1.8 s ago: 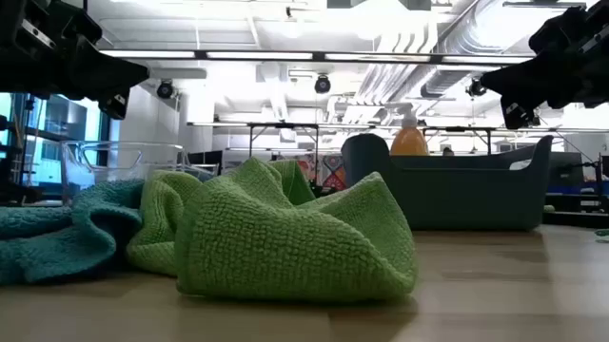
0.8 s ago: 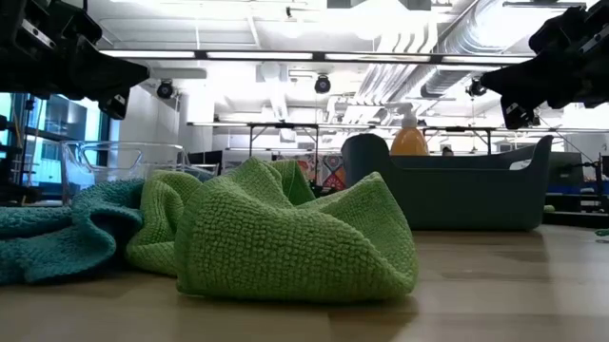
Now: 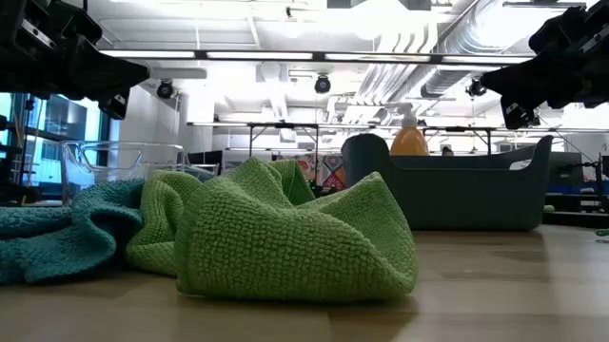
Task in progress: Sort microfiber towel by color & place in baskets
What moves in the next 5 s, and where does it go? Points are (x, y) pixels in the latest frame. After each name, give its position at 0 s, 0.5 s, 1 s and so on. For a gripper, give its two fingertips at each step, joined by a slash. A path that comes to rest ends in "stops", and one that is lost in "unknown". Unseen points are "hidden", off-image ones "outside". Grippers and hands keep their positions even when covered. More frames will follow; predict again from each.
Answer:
robot's left gripper: (150, 76)/(150, 76) (150, 76)/(150, 76) (150, 76)/(150, 76) (150, 76)/(150, 76) (150, 76)/(150, 76) (150, 76)/(150, 76) (150, 76)/(150, 76) (150, 76)/(150, 76) (150, 76)/(150, 76) (150, 76)/(150, 76) (151, 38)/(151, 37)
robot's right gripper: (480, 82)/(480, 82) (480, 82)/(480, 82) (480, 82)/(480, 82) (482, 21)/(482, 21) outside outside outside outside outside outside outside

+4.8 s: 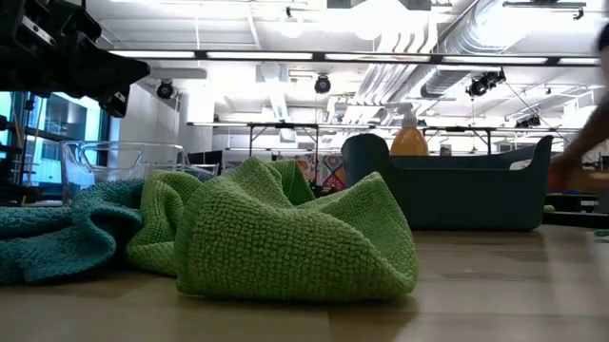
teal microfiber towel: hidden hidden (288, 72) (302, 67) (319, 60) (330, 54) (317, 49) (299, 47) (256, 52) (213, 57) (176, 68)
robot's left gripper: (150, 72)/(150, 72) outside outside outside outside outside outside outside outside outside (193, 2)/(193, 2)

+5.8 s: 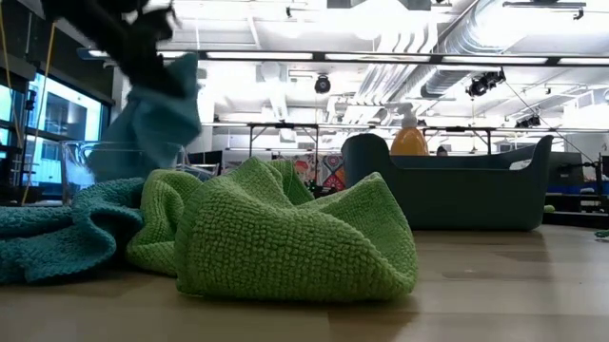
teal microfiber towel: (152, 129) (143, 171) (141, 182) stops
robot's left gripper: (182, 101)/(182, 101) (163, 168)/(163, 168) (154, 185)/(152, 185) (165, 152)/(163, 151) (202, 61)/(207, 43) outside outside (264, 93)/(272, 87) (255, 173)/(263, 174) (252, 195)/(258, 198) (259, 185)/(259, 185)
robot's right gripper: outside outside outside/(377, 0) outside/(377, 0) outside outside outside stops

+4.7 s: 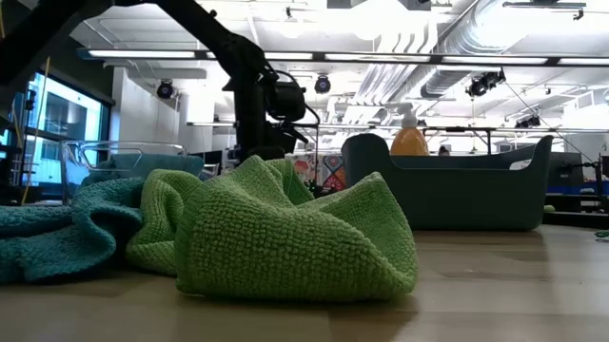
teal microfiber towel: (139, 185) (139, 185) (139, 185) (139, 185) (139, 185) (139, 186) (138, 189) (137, 194) stops
teal microfiber towel: hidden (274, 165) (279, 121) (251, 75) (185, 80) (156, 113) (153, 144) (147, 162) (146, 170) (142, 176) (152, 179)
robot's left gripper: (254, 196)/(255, 196) (266, 165)/(266, 165) (275, 81)/(275, 81) (247, 31)/(247, 31) (166, 44)/(166, 44) (158, 91)/(158, 91) (169, 113)/(169, 113) (151, 150)/(151, 150) (153, 171)/(153, 171) (137, 187)/(137, 187) (167, 190)/(167, 190)

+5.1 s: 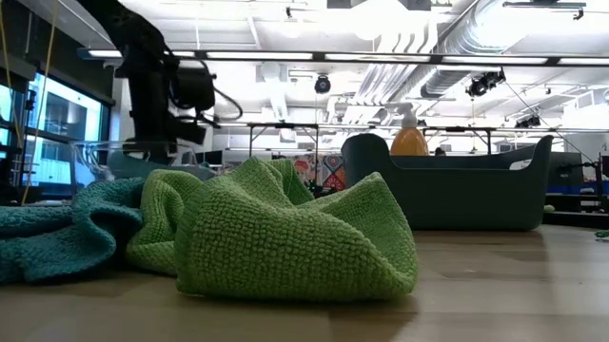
teal microfiber towel: (139, 199) (134, 199) (119, 198) (110, 198) stops
teal microfiber towel: (155, 180) (151, 184) (146, 179) (145, 174) stops
teal microfiber towel: (67, 233) (67, 233) (67, 233) (67, 233) (67, 233) (67, 233) (67, 233) (67, 233) (67, 233) (67, 230) (122, 136)
clear plastic bin: (145, 182) (140, 182) (128, 181) (121, 181) stops
robot's left gripper: (162, 197)/(162, 197) (158, 207)/(157, 208) (158, 205)/(151, 207) (169, 187)/(162, 188) (174, 151)/(169, 152) (196, 67)/(200, 55) outside (188, 33)/outside (101, 162)/(62, 151) (66, 244)/(38, 256) (113, 76)/(113, 75)

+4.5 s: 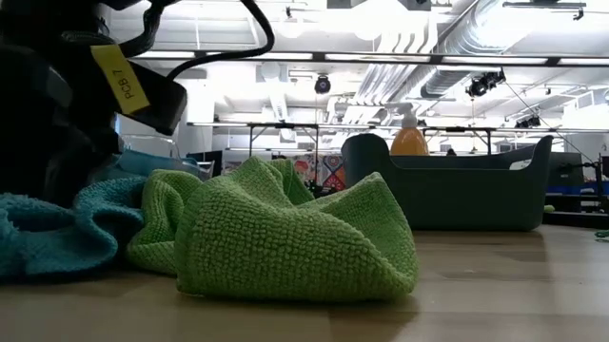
teal microfiber towel: (141, 173) (141, 173) (141, 173) (141, 173) (141, 173) (141, 175) (141, 179) (141, 182) (141, 187) stops
teal microfiber towel: (67, 230) (122, 136) (167, 60) (173, 56) (164, 58) (138, 121) (146, 148) (150, 166) (149, 172) stops
robot's left gripper: (66, 244)/(38, 256) (113, 76)/(113, 75) (160, 2)/(160, 2) (176, 4)/(176, 3) (151, 5)/(151, 5) (158, 90)/(158, 90) (158, 155)/(158, 155) (156, 185)/(156, 185) (158, 214)/(158, 214) (165, 196)/(161, 196) (168, 158)/(162, 153)

